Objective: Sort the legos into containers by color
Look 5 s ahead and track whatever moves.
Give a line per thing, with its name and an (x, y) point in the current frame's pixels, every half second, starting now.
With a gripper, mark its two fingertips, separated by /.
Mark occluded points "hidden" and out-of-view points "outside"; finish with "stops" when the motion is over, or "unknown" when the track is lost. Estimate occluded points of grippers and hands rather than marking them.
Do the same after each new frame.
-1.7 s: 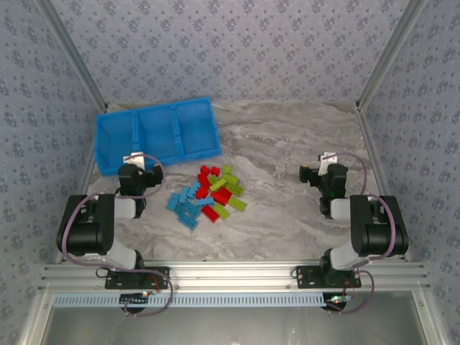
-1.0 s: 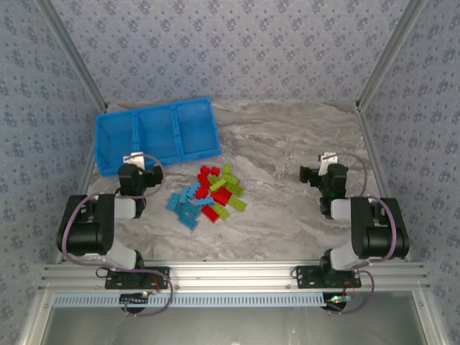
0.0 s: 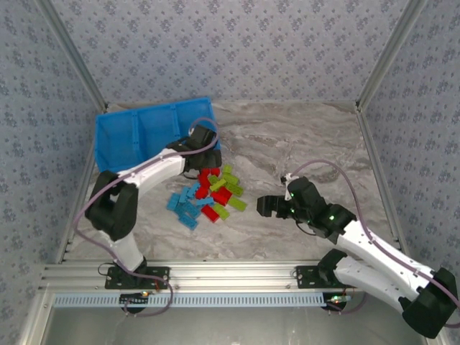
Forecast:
small red brick: (205, 170) hidden hidden hidden hidden hidden (116, 148) stops
robot's left gripper: (199, 161)/(216, 159) (196, 168)/(208, 164) (203, 170)/(210, 167) (195, 148)/(199, 146) (119, 133)/(123, 130) (118, 135)/(126, 128) (190, 165)/(200, 172) (197, 192)/(203, 209) (195, 186)/(202, 208) (183, 171)/(199, 198) (158, 157)/(184, 174)
robot's right gripper: (259, 202)/(281, 202) (265, 202)/(287, 203) (264, 204)/(286, 205) (261, 203)/(284, 203) (261, 202)/(284, 202) (264, 200)/(288, 200) (238, 171)/(258, 172) (223, 161)/(237, 163) (231, 167)/(238, 169) (215, 138)/(223, 137) (192, 133)/(203, 130)

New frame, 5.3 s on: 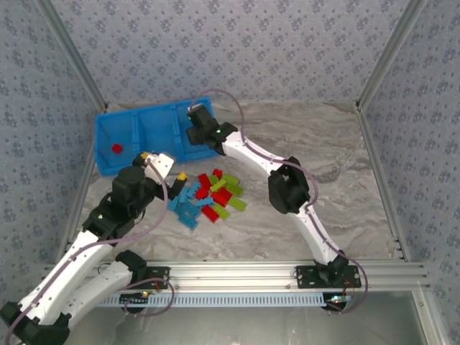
medium blue brick: (185, 194) (185, 194) (185, 194) (185, 194) (183, 194) (180, 192) (174, 167) hidden hidden (160, 134) (160, 134)
robot's left gripper: (154, 157)/(181, 172) (167, 159)/(187, 163) (180, 182)/(191, 181) (181, 185)/(190, 184) (181, 186)/(189, 185) (182, 190)/(185, 190) (165, 140)/(169, 139) (153, 125)/(161, 122) (193, 146)/(202, 148) (207, 192)/(215, 216) (202, 194)/(208, 225)
robot's right gripper: (193, 133)/(205, 129) (225, 149)/(245, 140) (244, 187)/(263, 180) (244, 182)/(264, 177) (243, 182)/(263, 177) (238, 183)/(258, 177) (232, 186)/(252, 179) (235, 184)/(255, 178) (236, 185)/(256, 181) (236, 195)/(248, 189) (236, 192)/(242, 189)

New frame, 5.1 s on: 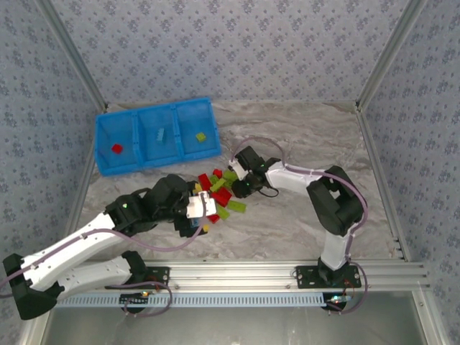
long green brick: (232, 185) (210, 144) (200, 133) (194, 139) (191, 146) (191, 146) (191, 146) (191, 146) hidden hidden hidden
robot's left gripper: (201, 193)/(207, 223) (171, 161)/(194, 181) (152, 159)/(179, 168) (152, 162)/(179, 165) (164, 199)/(183, 196) (169, 201)/(178, 200) (167, 163)/(174, 162) (149, 130)/(159, 127) (170, 144)/(181, 142) (207, 173)/(218, 173) (213, 167)/(224, 169)
robot's right gripper: (237, 191)/(242, 188) (213, 154)/(220, 151) (199, 137)/(209, 135) (201, 138)/(215, 135) (219, 178)/(235, 170) (224, 195)/(239, 188) (223, 193)/(238, 186) (228, 193)/(243, 186) (233, 192)/(249, 186) (233, 193)/(249, 186) (241, 191)/(258, 186)

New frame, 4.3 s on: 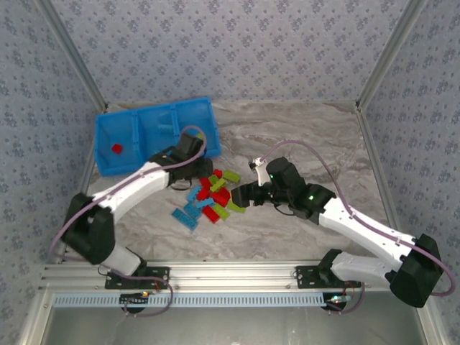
small red brick: (218, 173) hidden hidden hidden hidden hidden (129, 149) stops
small green brick: (213, 180) (213, 180) (213, 180) (213, 179) (212, 173) (211, 170) (211, 170) (211, 170) hidden hidden hidden
robot's left gripper: (197, 169)/(208, 168) (214, 164)/(226, 165) (212, 170)/(222, 171) (213, 173)/(220, 174) (147, 128)/(155, 126) (116, 144)/(126, 138) (143, 124)/(157, 121) (189, 181)/(200, 201) (185, 181)/(193, 207) (188, 186)/(194, 214) (176, 167)/(191, 192)
robot's right gripper: (232, 193)/(248, 187) (239, 191)/(256, 186) (242, 191)/(259, 187) (242, 192)/(259, 187) (240, 192)/(257, 187) (241, 193)/(258, 188) (239, 190)/(256, 186) (213, 166)/(230, 165) (207, 169)/(217, 168) (213, 162)/(221, 161) (195, 130)/(205, 128)

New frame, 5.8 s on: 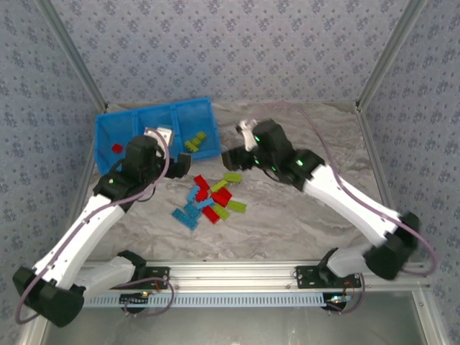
small red brick: hidden (129, 149) (129, 149) (129, 149) (129, 149) (132, 157) hidden hidden (132, 159) stops
medium red brick: (201, 183) hidden (203, 184) (193, 175) (139, 148) (125, 142) (123, 138) stops
robot's left gripper: (159, 150)/(186, 156) (186, 190)/(208, 183) (192, 185)/(206, 180) (191, 178)/(198, 176) (122, 138)/(128, 133) (113, 138)/(123, 132) (171, 143)/(182, 142) (181, 198)/(193, 203) (184, 197)/(190, 199) (175, 175)/(178, 176) (156, 132)/(160, 131)
robot's right gripper: (224, 155)/(241, 147) (248, 197)/(264, 189) (248, 209)/(263, 202) (241, 208)/(256, 203) (236, 197)/(251, 192) (244, 197)/(260, 193) (243, 198)/(259, 194) (239, 196)/(255, 194) (239, 196)/(255, 194) (235, 202)/(251, 199) (238, 199)/(254, 196)

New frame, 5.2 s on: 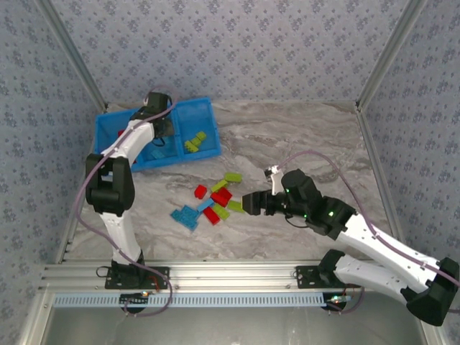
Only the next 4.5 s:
long green brick: (236, 206) hidden (236, 206) (236, 186) (203, 151) (198, 137) (200, 139) (202, 144) stops
robot's left gripper: (155, 131)/(165, 129) (186, 138)/(199, 144) (204, 193)/(205, 217) (201, 191)/(202, 220) (179, 156)/(196, 181) (156, 147)/(180, 165) (143, 152)/(171, 158) (155, 216)/(171, 201) (168, 224)/(181, 214) (165, 220)/(171, 215)
robot's right gripper: (242, 200)/(257, 196) (235, 205)/(252, 200) (234, 212)/(248, 203) (240, 202)/(245, 198) (204, 157)/(210, 153) (198, 141)/(209, 135) (213, 140)/(230, 130) (239, 189)/(259, 171) (238, 194)/(258, 178) (238, 194)/(258, 178)

